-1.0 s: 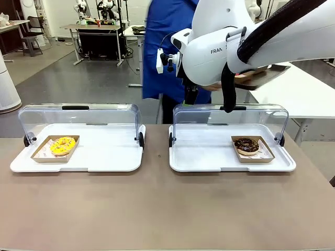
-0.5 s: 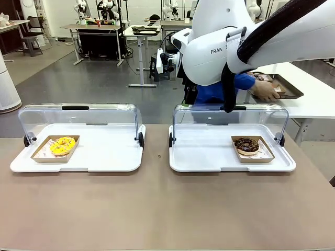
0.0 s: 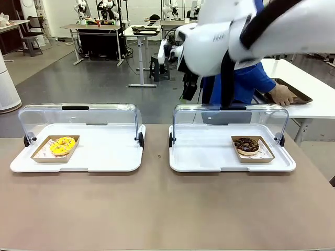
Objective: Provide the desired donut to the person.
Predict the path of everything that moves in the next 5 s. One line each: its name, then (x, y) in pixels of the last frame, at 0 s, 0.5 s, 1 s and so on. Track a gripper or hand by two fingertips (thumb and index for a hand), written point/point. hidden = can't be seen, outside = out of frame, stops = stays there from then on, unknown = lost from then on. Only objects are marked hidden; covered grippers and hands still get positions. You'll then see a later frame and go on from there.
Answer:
human hand on the left: outside outside (253, 75)/(252, 78) (256, 78)/(253, 80) (255, 80)/(252, 82) (253, 80)/(250, 82) (252, 80)/(248, 83) (252, 78)/(249, 82) (248, 76)/(246, 81) (247, 67)/(245, 73) (251, 58)/(248, 65)
human hand on the right: (297, 96)/(293, 102) (293, 95)/(294, 101) (277, 88)/(281, 93) (281, 86)/(286, 95) (274, 96)/(273, 103) (269, 78)/(268, 83) (257, 5)/(258, 1) outside outside outside (244, 93)/(237, 99)
robot's right gripper: (186, 83)/(183, 102) (243, 56)/(237, 73) (295, 66)/(292, 83) (307, 70)/(303, 86) (312, 69)/(307, 85) stops

